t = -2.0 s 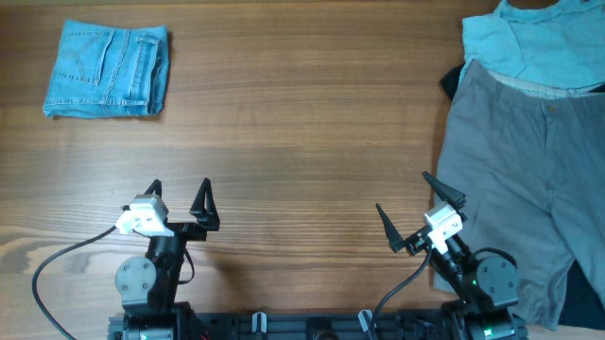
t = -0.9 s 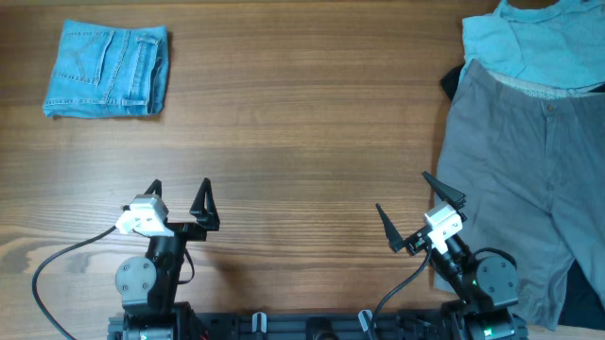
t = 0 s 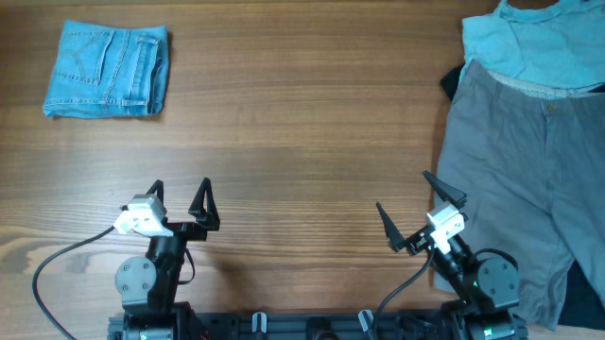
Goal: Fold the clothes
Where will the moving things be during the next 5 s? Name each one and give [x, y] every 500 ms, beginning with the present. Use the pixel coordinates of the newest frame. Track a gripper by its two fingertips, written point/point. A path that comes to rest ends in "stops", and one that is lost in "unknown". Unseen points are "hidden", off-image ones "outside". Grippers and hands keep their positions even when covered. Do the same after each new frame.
grey shorts: [523, 192] [523, 192] [523, 192] [523, 192] [523, 192] [520, 188] [508, 171] [496, 153] [425, 150] [361, 163] [354, 164]
robot's left gripper: [162, 181]/[205, 179] [157, 181]/[202, 179] [143, 156]/[189, 139] [156, 146]/[200, 126] [164, 146]/[210, 131] [170, 144]/[215, 133] [170, 144]/[216, 133] [165, 135]/[213, 124] [87, 106]/[153, 92] [136, 84]/[195, 81] [259, 71]/[290, 80]
robot's right gripper: [378, 204]/[423, 173] [382, 189]/[426, 162] [369, 130]/[412, 109] [424, 82]/[471, 92] [475, 76]/[503, 95] [460, 83]/[481, 96] [494, 100]/[494, 101] [535, 21]/[536, 21] [241, 130]/[268, 114] [362, 67]/[406, 66] [407, 94]/[451, 103]

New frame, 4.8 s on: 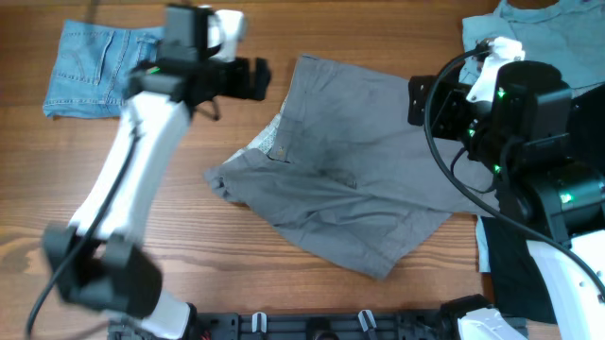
grey shorts: [354, 164] [354, 164] [354, 164] [345, 159] [328, 153] [290, 144] [282, 139] [301, 135] [321, 132] [337, 129] [337, 129]
robot's left gripper: [227, 67]/[271, 75] [282, 88]/[304, 96] [292, 100]/[305, 105] [275, 91]/[277, 91] [256, 86]/[275, 86] [196, 85]/[196, 85] [175, 64]/[201, 55] [149, 84]/[196, 67] [147, 121]/[196, 103] [152, 131]/[192, 118] [212, 155]/[242, 151]
robot's right gripper: [411, 83]/[455, 91] [404, 100]/[446, 110] [404, 106]/[443, 116] [405, 109]/[444, 120] [404, 110]/[444, 121] [403, 119]/[444, 131] [398, 141]/[416, 147] [394, 150]/[409, 154] [413, 140]/[413, 140] [443, 98]/[457, 103] [431, 102]/[448, 108]

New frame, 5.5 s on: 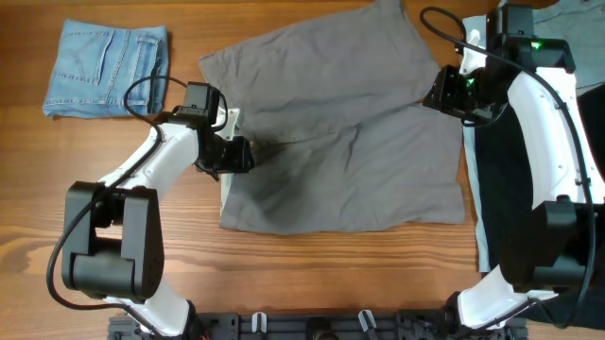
robot's left gripper: [237, 165]/[252, 165] [248, 174]/[248, 174] [223, 152]/[223, 152] [209, 160]/[223, 157] [232, 146]/[244, 144] [252, 144]/[252, 144] [239, 154]/[253, 151] [252, 145]/[260, 144] [246, 144]/[265, 140] [248, 132]/[257, 131] [240, 118]/[240, 118]

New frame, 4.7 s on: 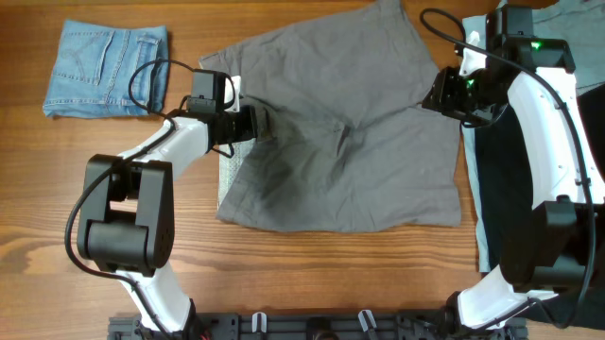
grey shorts: [335, 129] [335, 129] [335, 129] [334, 129] [331, 129] [330, 128] [330, 128] [327, 127] [309, 131] [305, 132] [303, 133]
robot's left gripper: [256, 125]/[256, 125] [215, 104]/[215, 103] [228, 122]/[249, 116] [251, 116]/[251, 116] [222, 98]/[222, 98] [204, 116]/[221, 110] [235, 123]/[237, 123] [223, 107]/[223, 107] [199, 122]/[199, 122] [195, 128]/[195, 128] [192, 127]/[192, 127]
robot's right gripper: [423, 105]/[442, 111] [423, 105]/[442, 112] [423, 105]/[442, 112] [423, 105]/[442, 112] [423, 105]/[442, 112] [423, 105]/[442, 112] [423, 106]/[442, 112] [423, 106]/[442, 112] [423, 106]/[442, 112] [422, 125]/[427, 127] [423, 137]/[431, 140]

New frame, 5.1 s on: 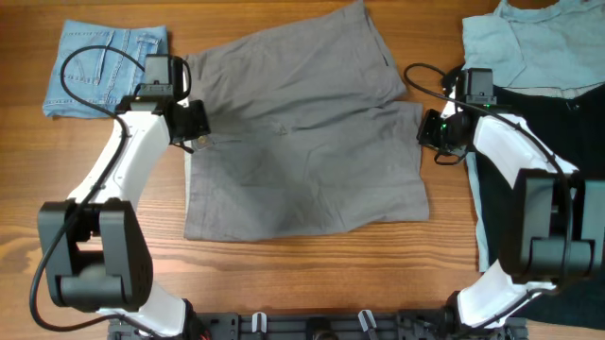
robot's left gripper: [191, 127]/[191, 127] [152, 153]/[187, 145] [175, 193]/[205, 183] [193, 242]/[215, 230] [193, 244]/[204, 236] [192, 250]/[207, 238] [205, 239]/[205, 239] [205, 239]/[205, 239] [205, 239]/[205, 239] [205, 239]/[205, 239] [201, 236]/[201, 235]
robot's right gripper: [419, 137]/[427, 140] [411, 142]/[424, 148] [424, 160]/[442, 168] [416, 190]/[434, 200] [407, 193]/[426, 204] [402, 209]/[422, 223] [413, 205]/[429, 218] [416, 215]/[434, 231] [409, 209]/[418, 220] [430, 195]/[430, 195] [438, 198]/[438, 199]

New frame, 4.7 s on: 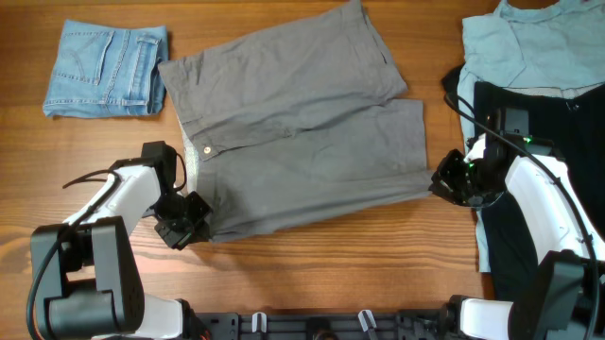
grey shorts: [295, 127] [302, 132] [326, 141] [356, 150] [356, 150] [356, 150] [356, 149] [354, 130] [346, 123] [337, 123] [329, 125]
robot's left gripper: [208, 238]/[208, 238] [188, 224]/[188, 224] [158, 223]/[158, 223] [198, 185]/[207, 180] [296, 219]/[328, 229] [328, 233]/[357, 258] [330, 250]/[330, 250] [295, 210]/[295, 210] [264, 199]/[264, 199] [241, 177]/[241, 177] [202, 172]/[243, 177]
robot's right gripper: [433, 189]/[433, 189] [452, 176]/[452, 177] [502, 118]/[502, 118] [492, 87]/[492, 87] [490, 92]/[490, 93] [490, 93]/[490, 93] [489, 93]/[490, 94] [496, 72]/[496, 73] [464, 14]/[464, 14] [415, 11]/[417, 12] [376, 27]/[402, 34]

